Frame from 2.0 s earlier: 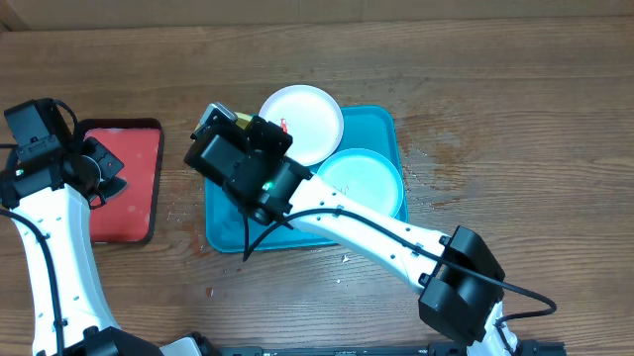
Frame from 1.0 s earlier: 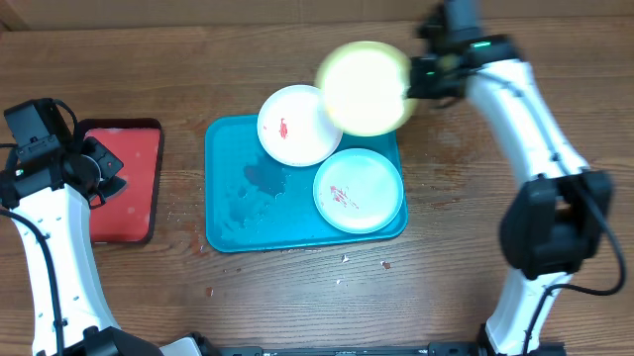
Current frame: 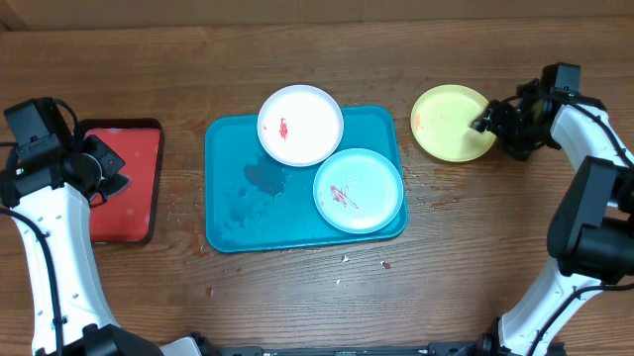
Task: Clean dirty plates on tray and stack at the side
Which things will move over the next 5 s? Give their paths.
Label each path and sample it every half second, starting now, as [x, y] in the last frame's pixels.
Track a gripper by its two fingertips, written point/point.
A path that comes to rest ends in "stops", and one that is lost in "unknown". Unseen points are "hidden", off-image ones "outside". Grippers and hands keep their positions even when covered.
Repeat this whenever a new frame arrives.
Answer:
yellow plate: [454, 123] [439, 117] stops
white plate: [300, 126] [300, 126] [300, 126] [300, 126] [300, 126] [300, 126] [279, 153] [261, 175] stops
pink and green sponge: [113, 184] [112, 174] [125, 173] [130, 186] [128, 186] [128, 186] [128, 186] [126, 185] [115, 181] [105, 178] [97, 170]
robot's left gripper: [99, 170]/[99, 170] [96, 157]/[97, 157] [114, 158]/[114, 158] [120, 179]/[121, 177] [119, 178]/[119, 178] [119, 179]/[119, 178] [119, 179]/[119, 179] [119, 179]/[119, 179] [113, 184]/[114, 183] [87, 163]/[87, 163] [84, 158]/[85, 158]
robot's right gripper: [467, 123]/[494, 141] [399, 65]/[435, 65] [328, 104]/[367, 94] [323, 107]/[362, 96] [327, 106]/[364, 98] [335, 118]/[349, 115] [324, 131]/[324, 131] [298, 162]/[298, 162] stops

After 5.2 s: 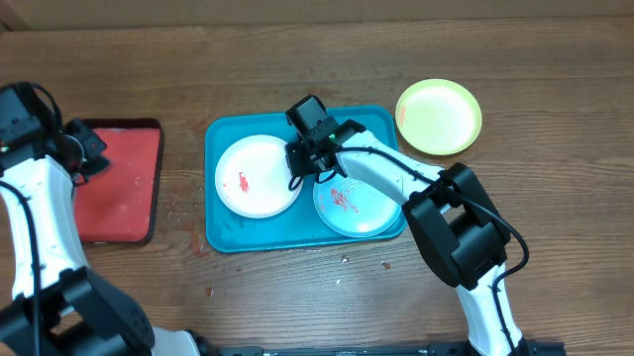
white plate: [259, 176] [258, 175] [258, 173] [258, 173] [258, 173] [258, 174] [259, 177] [259, 170] [259, 155] [259, 140] [249, 121]
pink and green sponge: [94, 166] [146, 168] [200, 158] [213, 169] [226, 180] [248, 176] [260, 187] [220, 191] [162, 181] [103, 171] [93, 174]
robot's left gripper: [83, 153]/[83, 152] [104, 154]/[104, 154] [200, 154]/[200, 154] [259, 167]/[260, 167] [233, 177]/[233, 177] [250, 153]/[251, 152] [267, 174]/[267, 174] [218, 175]/[218, 174] [177, 137]/[178, 136] [90, 162]/[90, 161] [79, 166]/[79, 166]
robot's right gripper: [298, 161]/[298, 161] [298, 162]/[298, 162] [298, 160]/[298, 160] [299, 162]/[299, 162] [299, 162]/[299, 162] [299, 162]/[299, 162] [299, 164]/[299, 164] [298, 164]/[298, 164] [298, 153]/[298, 153] [290, 118]/[290, 118] [264, 104]/[264, 104]

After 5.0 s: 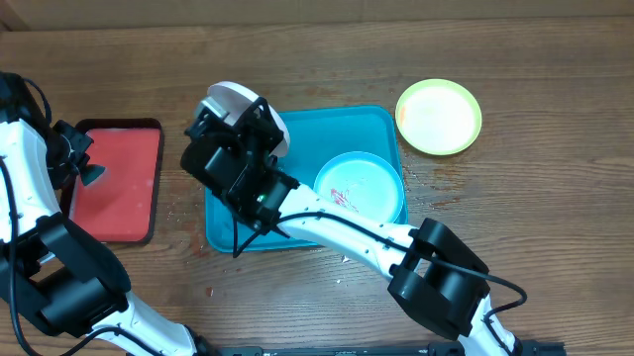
white plate: [249, 121] [254, 122] [318, 113] [382, 105] [447, 97] [438, 114] stops
pink and green sponge: [93, 174] [93, 174] [94, 174] [94, 173] [95, 173] [95, 173] [116, 181] [128, 184] [124, 178] [103, 162] [99, 159]
robot's left gripper: [79, 166]/[79, 166] [79, 166]/[79, 166] [80, 165]/[80, 165] [81, 165]/[82, 165] [82, 165]/[82, 165] [82, 165]/[82, 164] [104, 164]/[104, 163] [120, 180]/[120, 180] [112, 167]/[112, 166] [88, 150]/[88, 149] [88, 150]/[88, 150]
robot's right gripper: [264, 104]/[264, 104] [259, 106]/[259, 106] [300, 83]/[300, 83] [444, 67]/[444, 67] [484, 113]/[484, 113] [459, 116]/[479, 127] [423, 99]/[449, 110] [365, 123]/[396, 120] [354, 132]/[386, 121] [361, 155]/[387, 142] [366, 170]/[391, 157]

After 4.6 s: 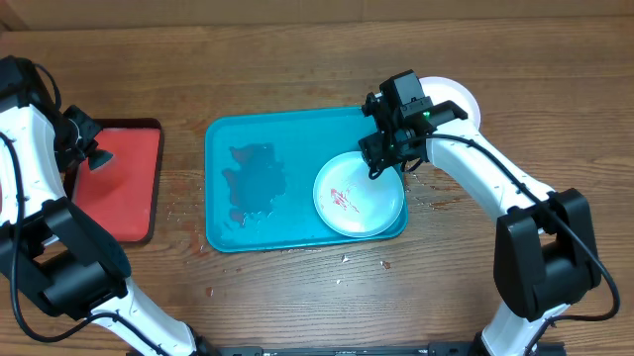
light blue plate: [359, 195] [359, 195] [358, 195] [349, 195] [316, 180] [302, 175] [294, 172] [292, 168] [293, 165] [293, 164] [297, 158]
pink and green sponge: [99, 159] [99, 159] [99, 159] [99, 159] [111, 149] [172, 144] [244, 140] [288, 153] [293, 168] [268, 164] [281, 157]
robot's left gripper: [88, 150]/[88, 150] [88, 150]/[88, 150] [88, 150]/[88, 150] [89, 150]/[89, 149] [107, 142]/[107, 142] [156, 135]/[156, 135] [244, 133]/[244, 133] [288, 145]/[289, 145] [291, 163]/[291, 163] [259, 153]/[260, 153] [285, 147]/[286, 147]
robot's right gripper: [363, 158]/[389, 145] [368, 173]/[392, 160] [374, 180]/[392, 172] [377, 180]/[382, 178] [349, 169]/[349, 169] [333, 169]/[333, 169] [334, 168]/[334, 168] [334, 167]/[334, 167] stops

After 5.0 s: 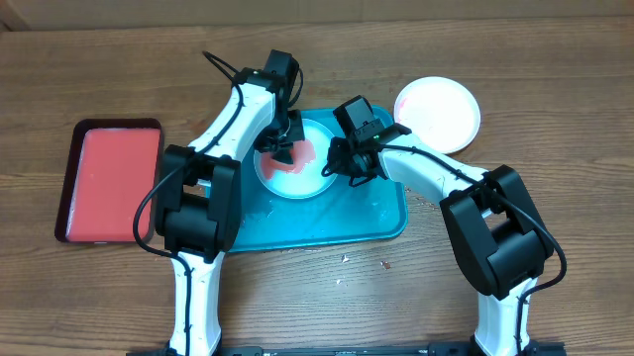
light blue plate: [297, 158] [298, 160] [297, 156] [299, 152] [299, 157] [298, 150] [301, 152] [299, 156] [318, 158] [320, 145] [326, 133]
pink and green sponge: [281, 157] [298, 175] [281, 165] [286, 158] [287, 170] [283, 160] [287, 162] [258, 157] [162, 135] [133, 144] [116, 149]
robot's left gripper: [285, 147]/[286, 147] [303, 171]/[304, 171] [272, 158]/[272, 157] [287, 147]/[287, 147] [283, 163]/[283, 163] [284, 150]/[284, 150] [287, 155]/[287, 155] [250, 147]/[251, 147] [152, 122]/[152, 122] [108, 136]/[108, 136] [105, 137]/[106, 137]
robot's right gripper: [338, 164]/[338, 164] [338, 164]/[339, 164] [338, 163]/[338, 163] [340, 162]/[340, 162] [340, 162]/[340, 162] [339, 161]/[339, 161] [341, 161]/[341, 161] [340, 162]/[340, 162] [360, 156]/[360, 156] [347, 135]/[347, 135] [356, 117]/[356, 117]

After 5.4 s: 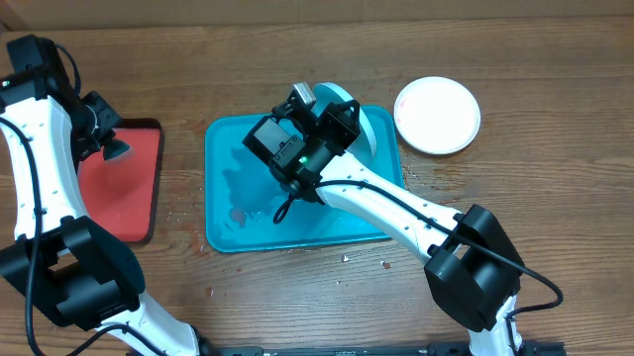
light blue plate: [337, 127] [331, 132] [326, 137] [322, 127] [317, 109] [312, 113] [321, 102] [343, 70] [344, 72] [359, 82] [381, 79]
pink and green sponge: [116, 149] [116, 149] [116, 149] [123, 156] [128, 172] [120, 183] [119, 183] [114, 178] stops
robot's left gripper: [106, 138]/[106, 138] [106, 138]/[106, 138] [106, 138]/[106, 138] [108, 138]/[108, 138] [119, 167]/[120, 166] [104, 173]/[112, 166] [104, 165]/[114, 155] [76, 148]/[110, 112] stops
robot's right gripper: [357, 107]/[357, 107] [351, 106]/[351, 106] [349, 111]/[349, 111] [349, 108]/[349, 108] [361, 97]/[361, 97] [356, 97]/[356, 97] [365, 94]/[365, 94] [402, 60]/[402, 60] [370, 64]/[370, 63] [368, 70]/[368, 70] [466, 78]/[466, 78]

